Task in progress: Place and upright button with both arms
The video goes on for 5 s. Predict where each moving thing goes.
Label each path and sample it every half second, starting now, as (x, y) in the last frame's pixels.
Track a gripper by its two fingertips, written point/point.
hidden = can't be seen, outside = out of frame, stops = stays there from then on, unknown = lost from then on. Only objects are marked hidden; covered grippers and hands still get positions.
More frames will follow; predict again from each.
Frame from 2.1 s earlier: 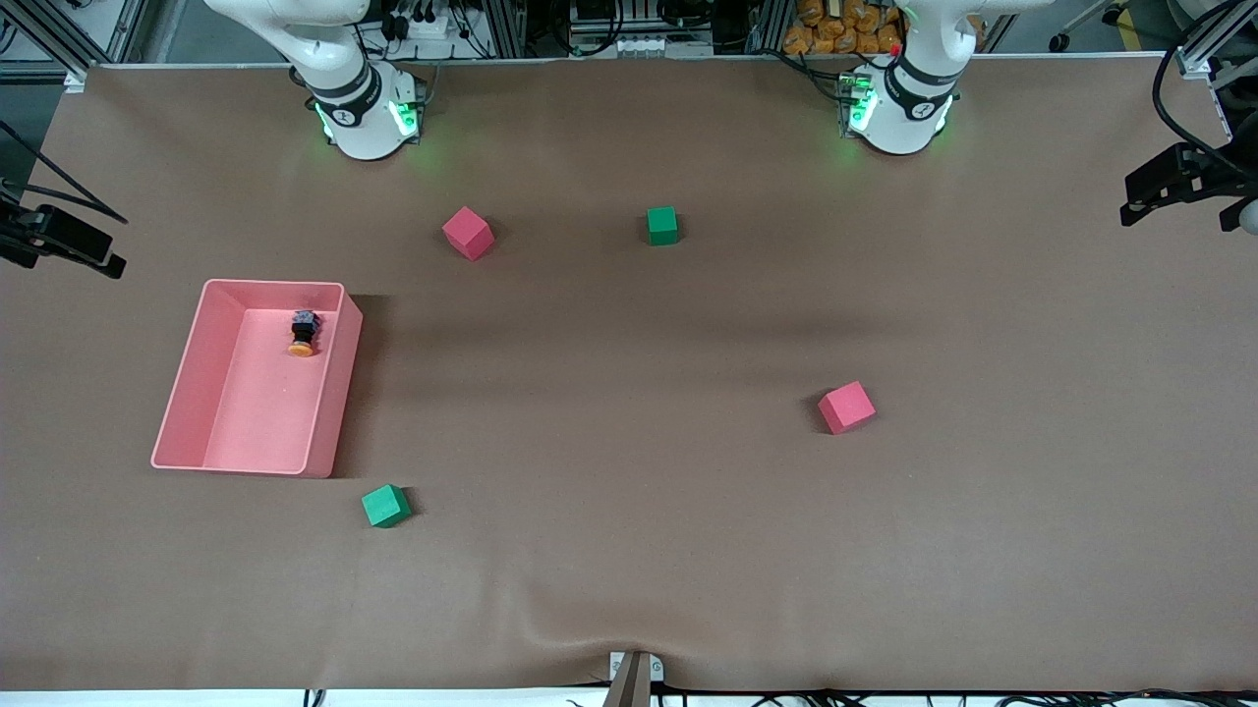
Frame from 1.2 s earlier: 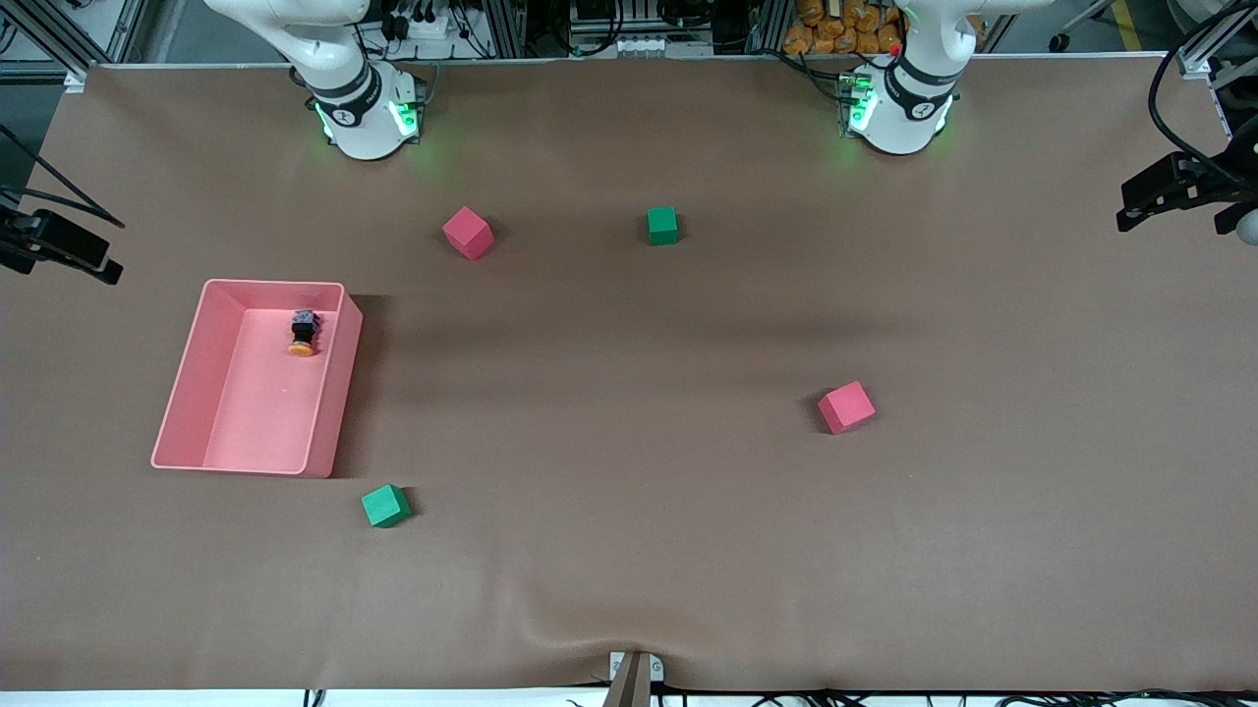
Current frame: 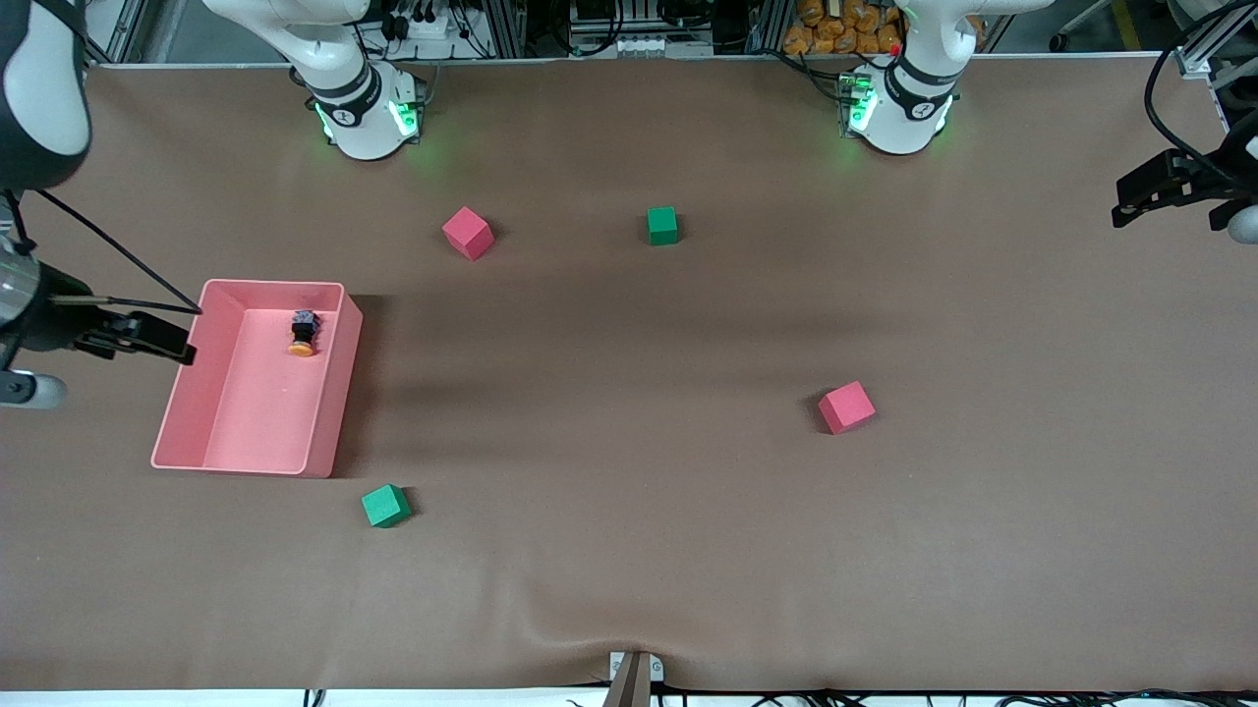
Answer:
black push button with orange cap: (303, 332) (303, 332) (303, 332) (303, 332) (303, 332) (303, 332) (303, 332) (301, 333) (297, 336) (279, 342) (250, 357)
robot's left gripper: (1119, 221)/(1210, 222) (1108, 220)/(1199, 223) (1107, 220)/(1198, 223) (1104, 216)/(1194, 219) (1098, 216)/(1185, 220) stops
robot's right gripper: (114, 351)/(187, 357) (173, 372)/(241, 375) (153, 333)/(212, 331) (205, 309)/(261, 306) (235, 309)/(287, 308) (256, 321)/(304, 321) (271, 325)/(317, 325) (276, 326)/(321, 326) (290, 329)/(312, 329) (269, 336)/(292, 336) (234, 353)/(262, 349)

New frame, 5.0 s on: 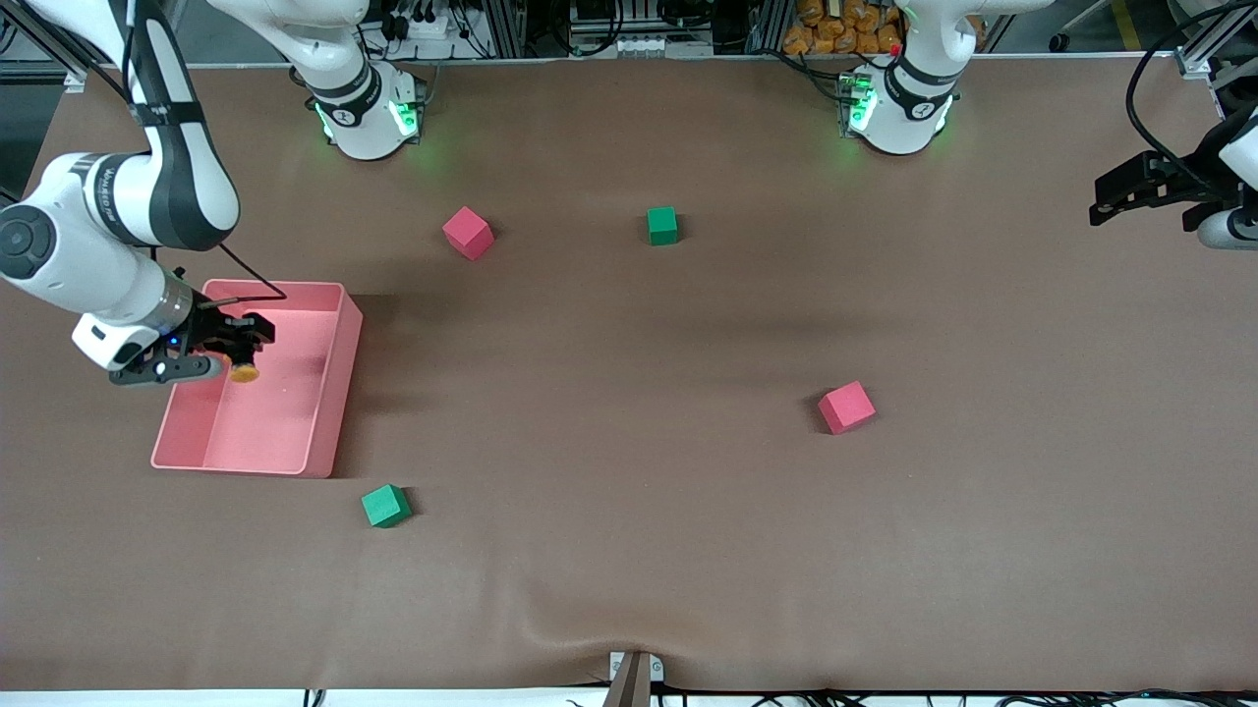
black push button with orange cap: (244, 353) (356, 410) (516, 419) (597, 409) (634, 396) (666, 383) stops
robot's left gripper: (1095, 219)/(1182, 223) (1095, 219)/(1182, 223) (1094, 220)/(1181, 224) (1094, 220)/(1180, 224) (1087, 223)/(1172, 228) (1077, 230)/(1162, 235) (1025, 245)/(1104, 253) (893, 282)/(964, 286) (809, 313)/(876, 314) (707, 343)/(768, 335) (675, 370)/(730, 354)
robot's right gripper: (234, 351)/(262, 347) (342, 405)/(372, 402) (510, 419)/(537, 420) (622, 384)/(648, 385) (651, 376)/(675, 377) (641, 382)/(694, 384) (520, 387)/(578, 394) (365, 376)/(426, 371) (259, 346)/(321, 343) (169, 305)/(231, 302) (125, 267)/(191, 262)

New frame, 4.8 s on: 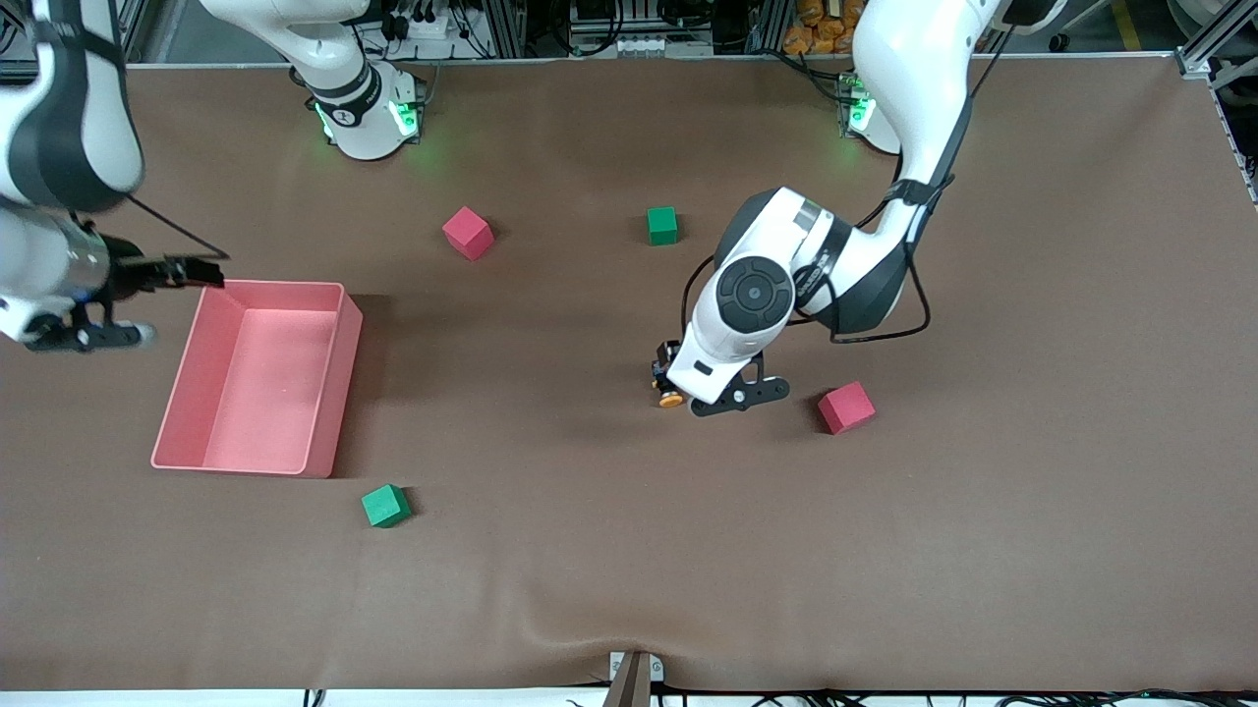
black push button with orange cap: (666, 383) (666, 383) hidden hidden hidden hidden hidden hidden hidden (628, 355) (637, 337)
robot's left gripper: (678, 361)/(735, 347) (663, 369)/(716, 352) (632, 385)/(682, 372) (635, 384)/(684, 372) (638, 384)/(686, 373) (642, 383)/(684, 374) (650, 381)/(679, 375) (650, 384)/(673, 379) (622, 367)/(645, 362) (606, 351)/(628, 343) (621, 341)/(641, 328)
robot's right gripper: (154, 284)/(218, 280) (68, 255)/(138, 250) (49, 253)/(132, 249) (33, 251)/(115, 248) (35, 250)/(108, 242) (32, 243)/(108, 246) (24, 240)/(100, 245) (22, 230)/(98, 235) (44, 221)/(125, 225) (36, 220)/(116, 225) (25, 218)/(105, 225)

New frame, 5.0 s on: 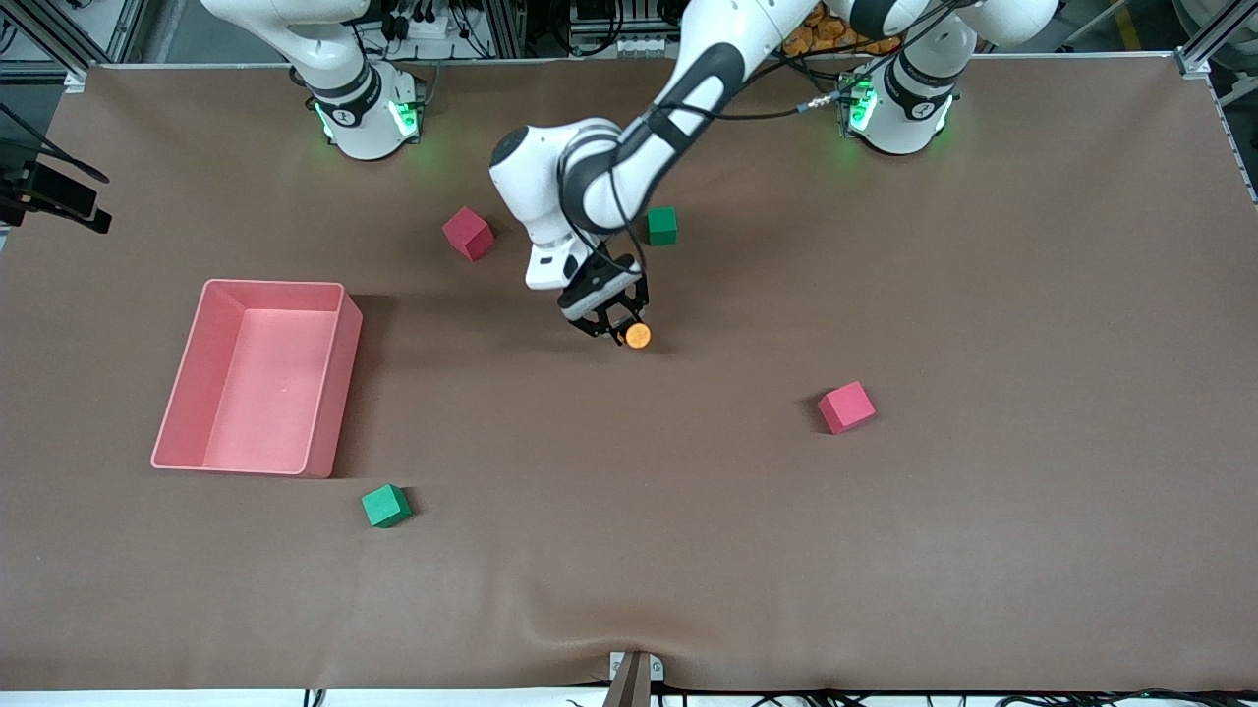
black push button with orange cap: (637, 338) (632, 321) (626, 311) (634, 315) (640, 319) stops
robot's left gripper: (620, 342)/(640, 329) (621, 334)/(641, 321) (616, 327)/(635, 315) (626, 333)/(645, 321) (637, 336)/(655, 323) (638, 339)/(661, 323) (622, 337)/(662, 310) (603, 293)/(644, 263) (610, 278)/(654, 245) (661, 314)/(715, 281) (749, 356)/(816, 331)

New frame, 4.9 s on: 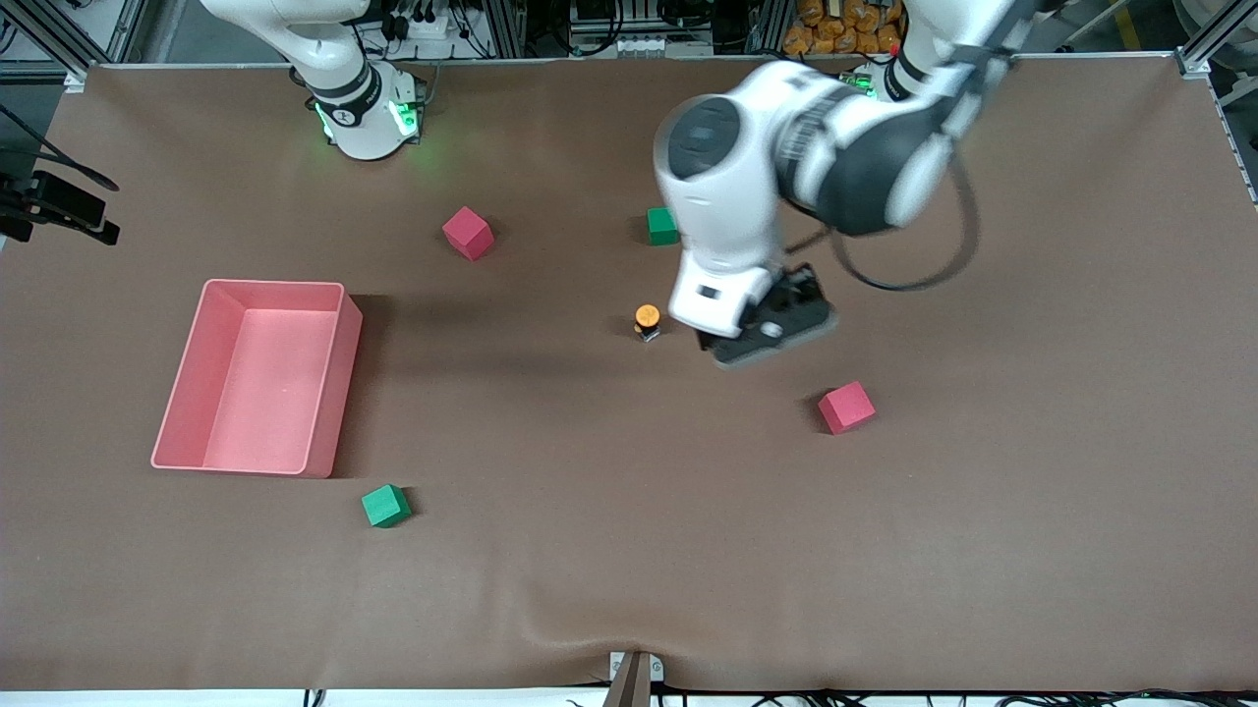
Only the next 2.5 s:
robot's left gripper: (732, 350)/(798, 324) (773, 360)/(842, 339) (866, 308)/(942, 291) (1027, 198)/(1113, 185) (1082, 201)/(1165, 195) (1079, 204)/(1162, 196)

